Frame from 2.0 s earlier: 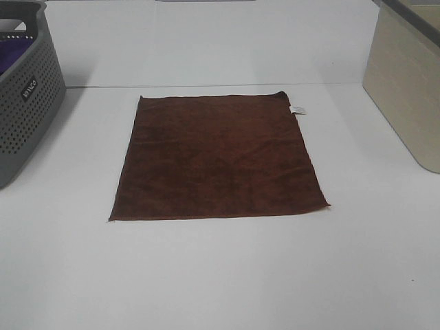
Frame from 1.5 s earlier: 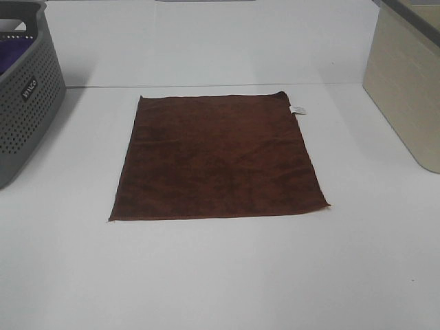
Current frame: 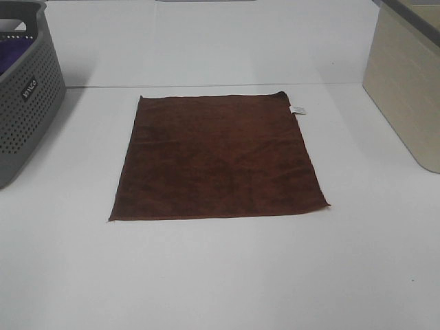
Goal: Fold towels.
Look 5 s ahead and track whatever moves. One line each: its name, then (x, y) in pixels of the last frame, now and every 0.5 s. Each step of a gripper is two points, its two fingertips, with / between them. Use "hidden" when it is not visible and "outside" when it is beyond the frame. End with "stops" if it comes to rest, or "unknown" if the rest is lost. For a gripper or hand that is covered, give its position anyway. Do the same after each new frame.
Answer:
left gripper: outside outside outside outside outside outside outside (88, 183)/(35, 196) (115, 194)/(69, 210) (125, 182)/(88, 206) (137, 173)/(107, 204)
right gripper: outside outside outside outside outside outside (396, 136)/(426, 152) (332, 153)/(376, 170) (312, 153)/(344, 173) (323, 164)/(354, 184) (330, 173)/(359, 194)

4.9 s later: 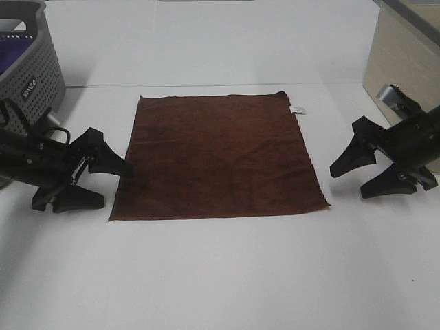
brown towel: (217, 157) (219, 157) (218, 157) (218, 156) (216, 172) (215, 163) (214, 146) (210, 143) stops
left gripper: (133, 173)/(104, 204) (161, 179)/(130, 205) (157, 186)/(140, 201) (142, 196)/(136, 202) (130, 219)/(124, 223) (131, 180)/(124, 185) (137, 131)/(131, 135) (137, 127)/(132, 132) (136, 121)/(131, 126) (138, 118)/(119, 124) (143, 121)/(111, 128)
right gripper: (332, 173)/(362, 194) (314, 172)/(339, 197) (282, 179)/(305, 192) (298, 198)/(307, 203) (314, 214)/(320, 218) (314, 164)/(320, 168) (303, 108)/(308, 113) (288, 113)/(293, 117) (284, 114)/(289, 119) (280, 111)/(297, 118) (280, 110)/(313, 119)

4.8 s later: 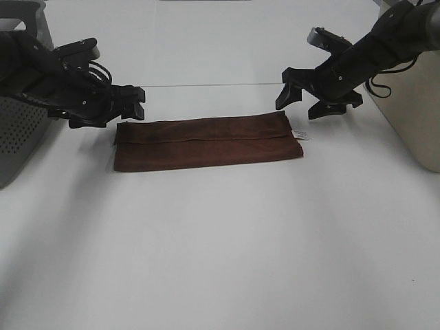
brown towel: (208, 142) (208, 142) (209, 142) (190, 137) (185, 129) (203, 133) (212, 134) (212, 133) (212, 133) (213, 133) (222, 134)
left gripper: (142, 118)/(105, 126) (144, 126)/(119, 132) (145, 134)/(133, 139) (130, 122)/(125, 126) (144, 88)/(138, 92) (204, 94)/(197, 98) (237, 99)/(219, 109) (205, 83)/(178, 94) (187, 89)/(158, 97) (184, 93)/(154, 100) (179, 98)/(149, 104)
right gripper: (277, 107)/(309, 116) (285, 115)/(320, 123) (293, 123)/(330, 130) (298, 128)/(336, 134) (298, 128)/(336, 134) (298, 128)/(336, 134) (298, 128)/(336, 134) (265, 102)/(296, 119) (227, 84)/(250, 109) (220, 99)/(242, 123) (233, 98)/(259, 118)

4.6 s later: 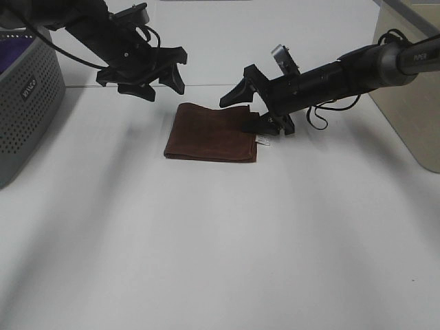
brown towel: (213, 133) (224, 134) stops
left gripper: (184, 93)/(154, 100) (178, 100)/(148, 105) outside outside outside outside outside outside outside outside outside
right gripper: (221, 105)/(243, 128) (236, 96)/(263, 115) (288, 59)/(325, 74) (342, 20)/(390, 30) outside outside outside outside outside outside outside

